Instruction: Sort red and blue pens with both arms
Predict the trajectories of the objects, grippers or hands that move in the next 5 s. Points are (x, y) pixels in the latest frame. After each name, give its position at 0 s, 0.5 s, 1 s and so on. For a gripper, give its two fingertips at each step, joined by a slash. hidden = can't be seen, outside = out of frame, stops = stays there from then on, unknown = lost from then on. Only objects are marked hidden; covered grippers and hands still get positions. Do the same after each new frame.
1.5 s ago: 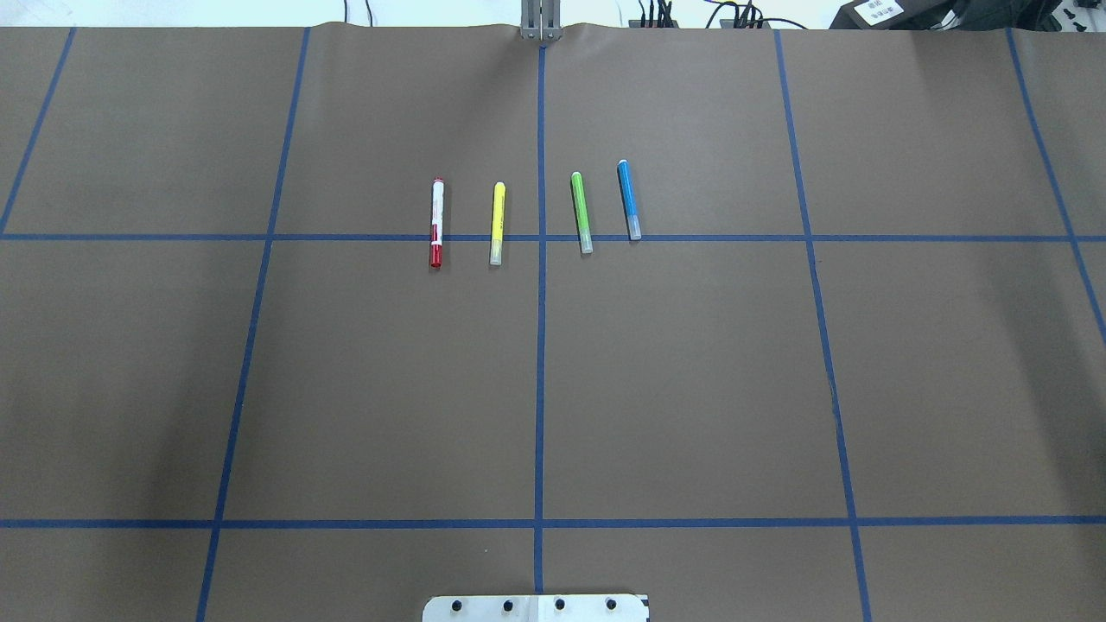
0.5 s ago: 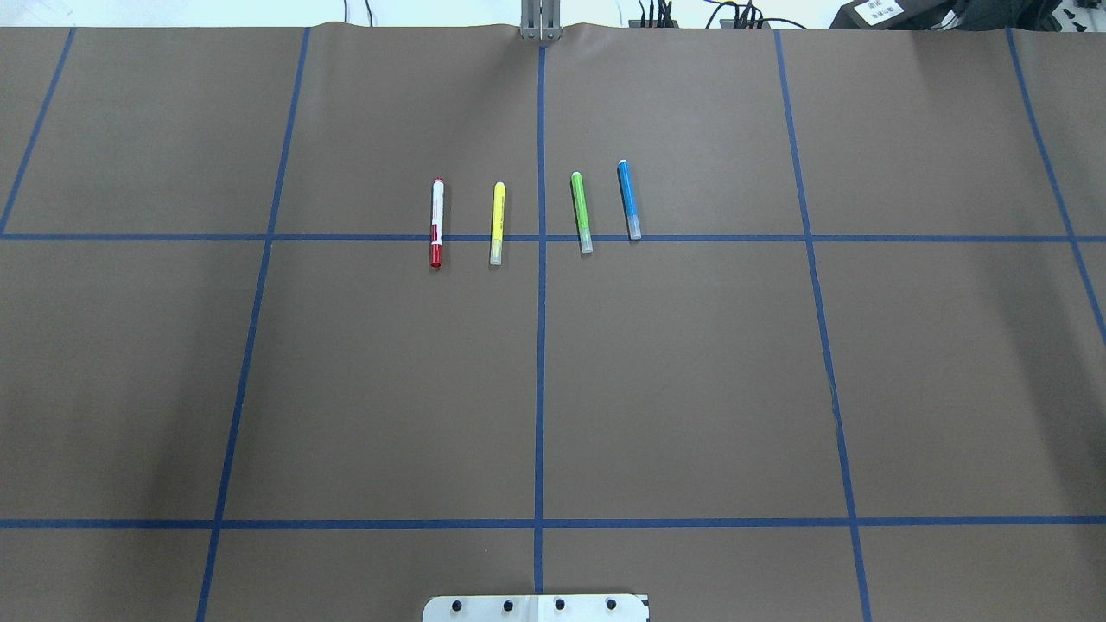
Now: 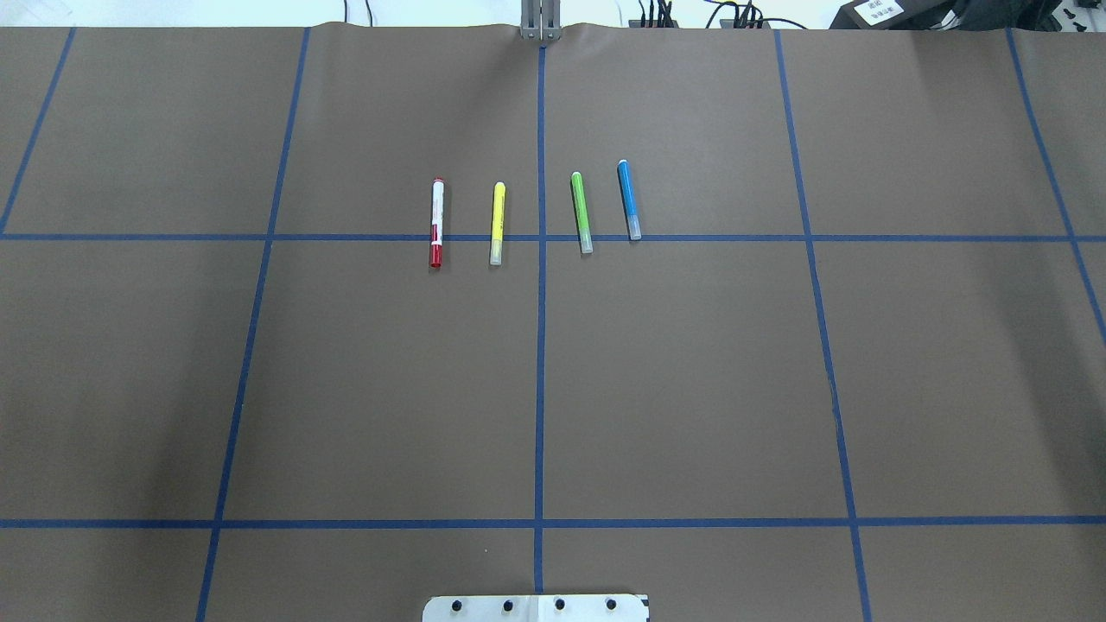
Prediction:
robot's left gripper: outside outside outside outside/(62, 144) (202, 148)/(267, 165) (351, 181)/(416, 188) (397, 209)/(457, 214) (410, 237)/(463, 241) (415, 246)/(459, 250) (421, 249)/(450, 251) (428, 251)/(443, 252)
robot's right gripper: outside outside outside outside (1060, 197)/outside (1006, 211)/(1065, 198) (984, 216)/(1043, 203) (958, 210)/(1015, 196) (948, 205)/(1005, 191) stops

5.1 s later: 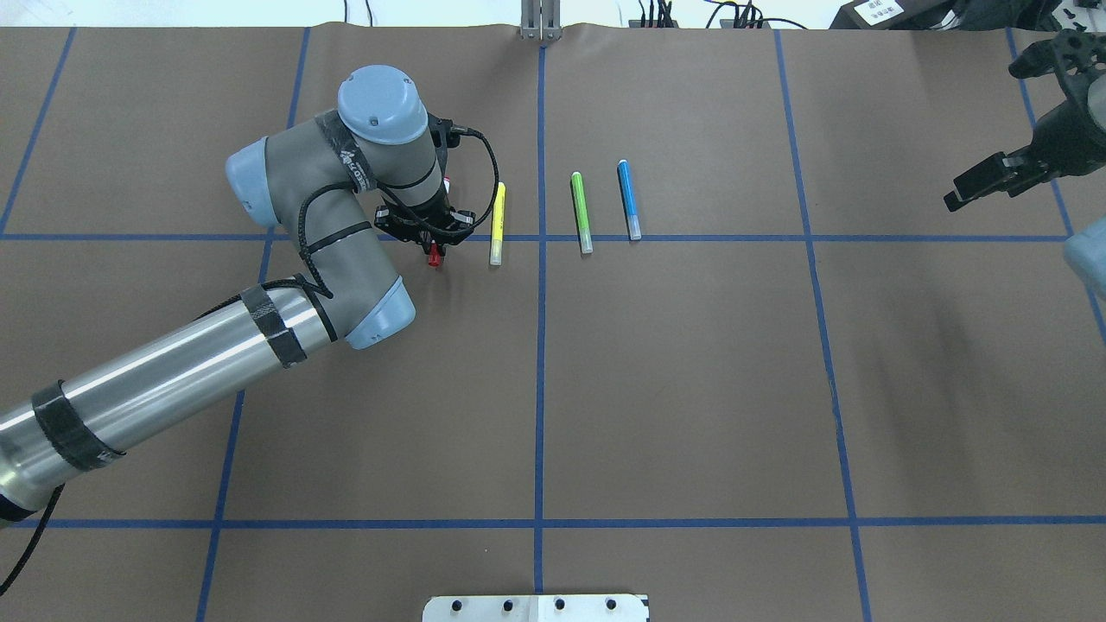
white pen with red cap: (439, 223) (390, 165) (342, 111) (309, 86) (283, 66) (282, 66) (282, 66) (282, 66) (282, 65) (261, 66) (176, 57)
blue pen: (629, 200) (629, 200) (629, 200) (629, 200) (629, 200) (629, 200) (629, 200) (629, 200) (631, 199) (646, 161) (734, 128)
robot's left gripper: (432, 249)/(442, 250) (409, 209)/(420, 210) (338, 143)/(349, 142) (288, 107)/(300, 107) (280, 101)/(291, 101) (279, 101)/(291, 100) (279, 101)/(291, 100) (279, 100)/(291, 100) (279, 100)/(291, 99) (273, 97)/(284, 96) (195, 99)/(207, 96)
robot's right gripper: (947, 205)/(1003, 192) (907, 183)/(965, 174) (754, 171)/(814, 164) (633, 181)/(694, 181) (613, 203)/(668, 201) (621, 212)/(664, 211) (622, 224)/(654, 222) (618, 233)/(648, 231) (627, 234)/(638, 233) (625, 202)/(636, 202) (694, 167)/(705, 167)

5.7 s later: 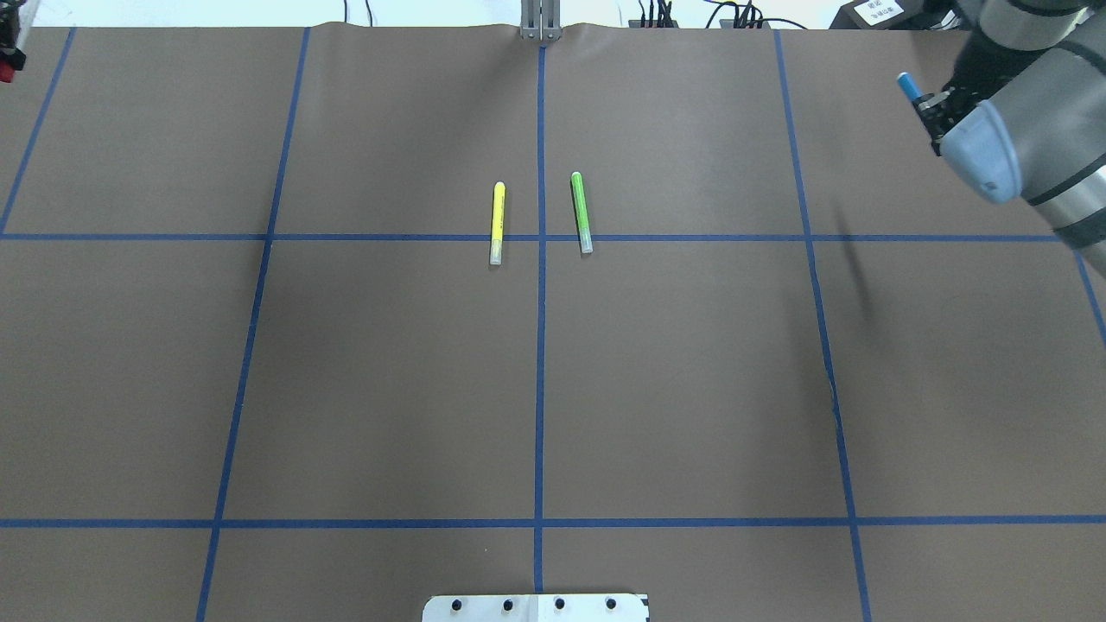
robot's left gripper: (4, 67)/(18, 69) outside outside outside outside outside outside outside outside outside outside
robot's right gripper: (936, 153)/(949, 150) outside outside outside outside outside outside outside outside outside outside

